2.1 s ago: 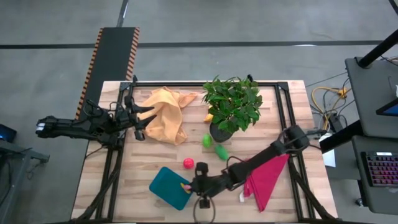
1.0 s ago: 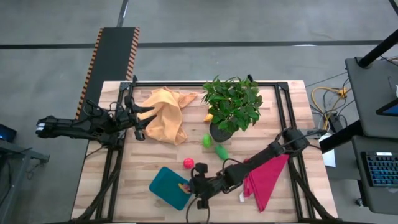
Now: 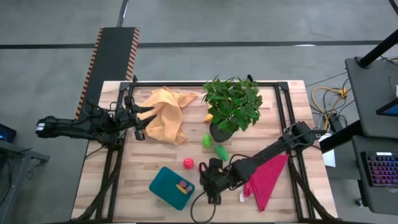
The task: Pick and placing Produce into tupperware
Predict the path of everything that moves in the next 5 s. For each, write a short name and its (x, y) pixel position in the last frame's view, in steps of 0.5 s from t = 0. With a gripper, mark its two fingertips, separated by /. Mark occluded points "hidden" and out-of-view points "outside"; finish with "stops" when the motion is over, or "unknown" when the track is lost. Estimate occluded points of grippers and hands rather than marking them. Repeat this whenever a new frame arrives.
purple toy eggplant: hidden hidden hidden hidden hidden hidden hidden hidden (192, 189) (187, 187) (182, 187)
robot's right gripper: (205, 189)/(205, 178) (208, 191)/(209, 179) (208, 192)/(209, 181) (207, 192)/(208, 182) (207, 191)/(208, 183) (207, 190)/(207, 184) (205, 191)/(205, 185) (200, 194)/(199, 188) (195, 194)/(194, 188) (187, 192)/(187, 185) (181, 190)/(181, 184)

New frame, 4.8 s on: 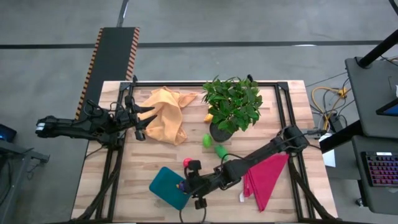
purple toy eggplant: (183, 186) (180, 187) (179, 189) (179, 190) (173, 198) stops
green toy gourd: (221, 152) (221, 152) (221, 152) (221, 152) (221, 152) (221, 152) (221, 152) (221, 152) (223, 152) (226, 152) (231, 151)
robot's right gripper: (183, 190)/(182, 183) (179, 191)/(179, 185) (179, 193)/(178, 187) (178, 194)/(178, 187) (178, 192)/(177, 185) (188, 181)/(188, 176) (210, 175)/(209, 172) (213, 166)/(213, 160) (204, 172)/(205, 162) (198, 172)/(199, 163) (198, 173)/(199, 164)

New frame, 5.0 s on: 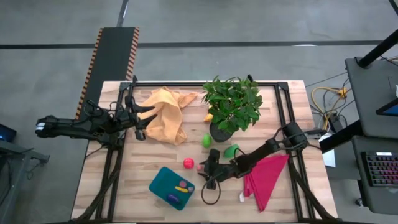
small pink toy vegetable: (199, 167) (199, 167) (198, 167) (195, 171) (188, 184) (186, 190) (184, 193) (183, 195) stops
robot's right gripper: (198, 173)/(199, 164) (198, 171)/(199, 167) (198, 169)/(198, 166) (194, 172)/(194, 169) (190, 186)/(189, 183) (187, 193)/(186, 189) (187, 193)/(186, 189) (188, 192)/(187, 187) (190, 192)/(187, 183) (214, 181)/(212, 167) (233, 167)/(231, 153)

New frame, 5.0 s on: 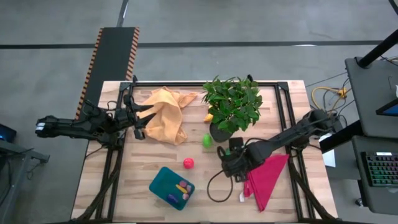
green toy gourd: (231, 151) (231, 151) (231, 151) hidden hidden hidden (228, 151) (218, 162) (206, 176) (193, 186) (181, 192)
robot's left gripper: (155, 106)/(157, 113) (157, 107)/(160, 113) (160, 106)/(162, 113) stops
robot's right gripper: (233, 167)/(231, 153) (234, 162)/(231, 148) (233, 156)/(231, 143) (232, 157)/(230, 144) (232, 157)/(230, 145) (233, 155)/(231, 146) (232, 155)/(232, 147) (224, 169)/(223, 160) (208, 179)/(207, 169) (189, 195)/(188, 185) (179, 197)/(179, 187)

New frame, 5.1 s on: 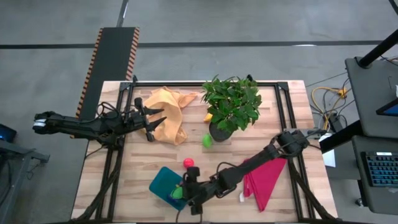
robot's left gripper: (162, 108)/(164, 114) (162, 108)/(164, 114) (162, 108)/(164, 114) (162, 109)/(164, 115) (162, 109)/(164, 115) (162, 109)/(164, 115) (161, 107)/(164, 113) (170, 110)/(172, 116) (179, 97)/(182, 107) (193, 88)/(196, 97) (198, 88)/(203, 92)
robot's right gripper: (180, 197)/(180, 187) (183, 197)/(182, 186) (184, 197)/(183, 185) (192, 195)/(190, 185) (225, 186)/(222, 178) (232, 152)/(231, 148) (250, 140)/(249, 137) stops

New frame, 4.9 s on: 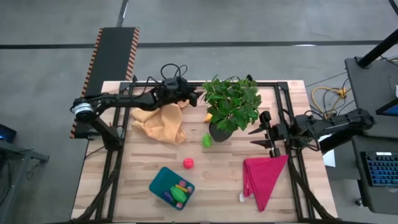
yellow toy corn: (210, 115) (210, 115) (210, 115) (210, 115) hidden hidden (211, 114) (211, 113) (211, 112) (206, 113) (198, 115)
robot's left gripper: (196, 86)/(201, 90) (200, 96)/(205, 99) (208, 103)/(213, 108) (207, 107)/(212, 111) (210, 110)/(215, 114) (209, 111)/(215, 115) (209, 113)/(214, 118) (210, 112)/(215, 117) (209, 113)/(214, 117) (210, 115)/(213, 117) (203, 113)/(205, 116)

